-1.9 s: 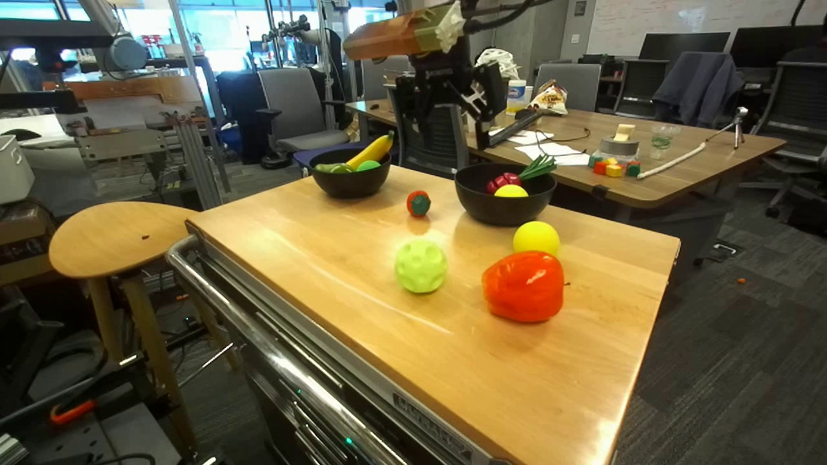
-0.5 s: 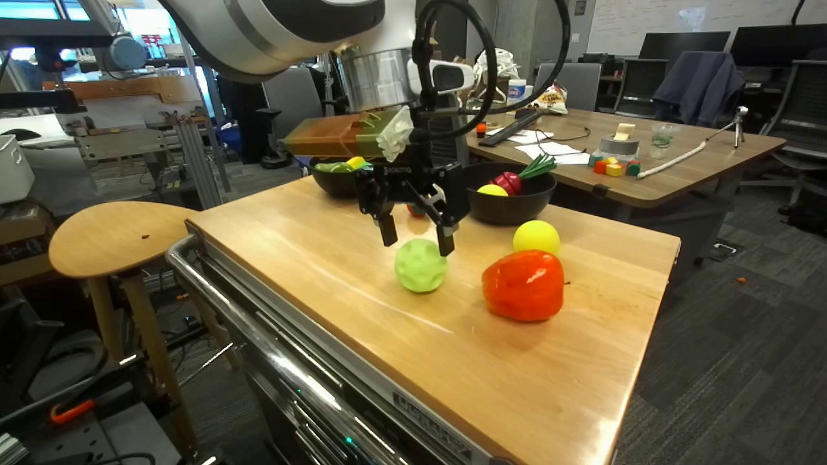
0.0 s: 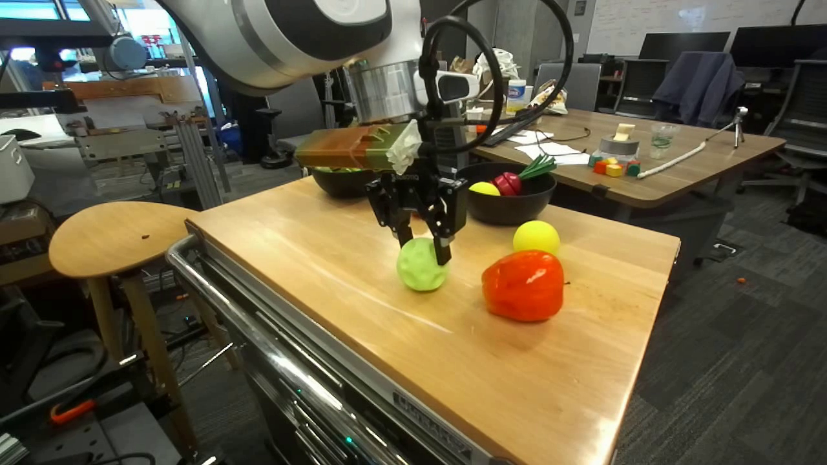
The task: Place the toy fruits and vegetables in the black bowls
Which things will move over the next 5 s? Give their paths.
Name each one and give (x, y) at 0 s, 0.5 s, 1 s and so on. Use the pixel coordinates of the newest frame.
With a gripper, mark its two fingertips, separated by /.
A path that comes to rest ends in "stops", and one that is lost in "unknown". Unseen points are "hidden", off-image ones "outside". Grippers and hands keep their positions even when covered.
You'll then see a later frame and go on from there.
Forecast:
light green toy cabbage: (423, 264) (461, 166) (499, 156) (535, 153) (531, 168) (527, 183) (525, 194) stops
small red toy strawberry: (419, 203) (419, 203) (419, 203) (419, 203) (419, 203) (419, 203) (419, 203) (419, 203) (419, 203) (419, 196) (376, 146)
gripper: (444, 261)/(411, 256) (473, 171)/(455, 168) (530, 92)/(521, 92) (538, 152)/(527, 150) (514, 137)/(478, 136) (440, 150)/(398, 145) (421, 189)/(380, 181) (425, 212)/(384, 204) (436, 216)/(398, 209) (432, 215)/(411, 211) (402, 154)/(380, 155)

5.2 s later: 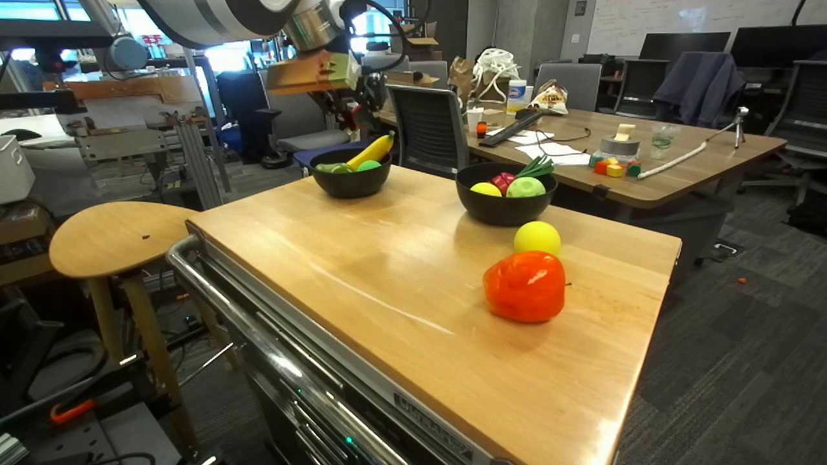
small red toy strawberry: (350, 118) (351, 153) (344, 158) (336, 160) stops
red toy bell pepper: (523, 285) (523, 285) (523, 285) (523, 285) (523, 285) (523, 285) (523, 285) (524, 285) (517, 244) (485, 113) (483, 118)
gripper: (375, 125)/(354, 128) (363, 134)/(330, 136) (392, 123)/(349, 128) (509, 160)/(453, 155) (515, 186)/(457, 186) (543, 200)/(475, 200) (531, 271)/(476, 240) (533, 300)/(490, 259) (535, 290)/(501, 258) (500, 115)/(467, 102) (497, 132)/(471, 121)

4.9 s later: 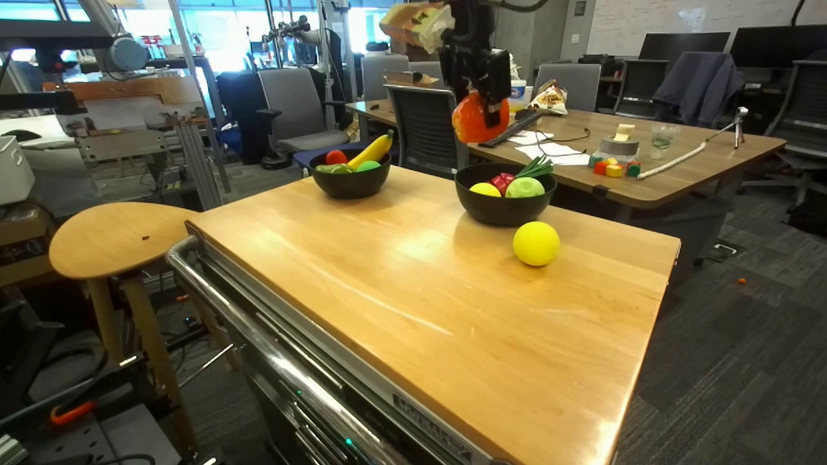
red toy bell pepper: (481, 116) (499, 128) (503, 137) (510, 169) (508, 180) (508, 180) (502, 180) stops
gripper: (494, 126)/(468, 115) (510, 140)/(486, 130) (515, 146)/(491, 137) (541, 127)/(510, 121) (600, 152)/(556, 139) (606, 191)/(567, 162) (569, 203)/(537, 174) (572, 206)/(539, 177) (596, 212)/(559, 179) (584, 227)/(549, 195) (573, 251)/(537, 218)

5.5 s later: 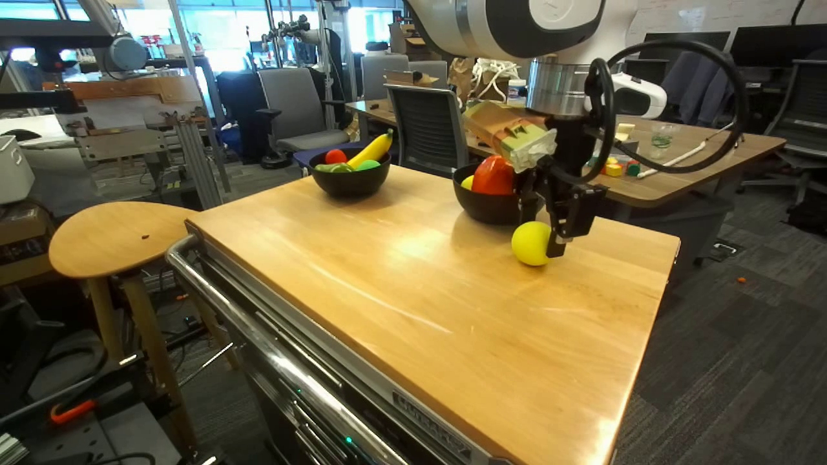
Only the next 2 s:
red toy bell pepper: (499, 180) (488, 176) (477, 172) stops
round yellow ball fruit: (534, 243) (474, 189) (413, 136) (381, 130) (353, 125)
gripper: (554, 257)/(526, 231) (519, 231)/(501, 218) (428, 139)/(410, 135) (356, 108)/(338, 106) (368, 124)/(345, 122)

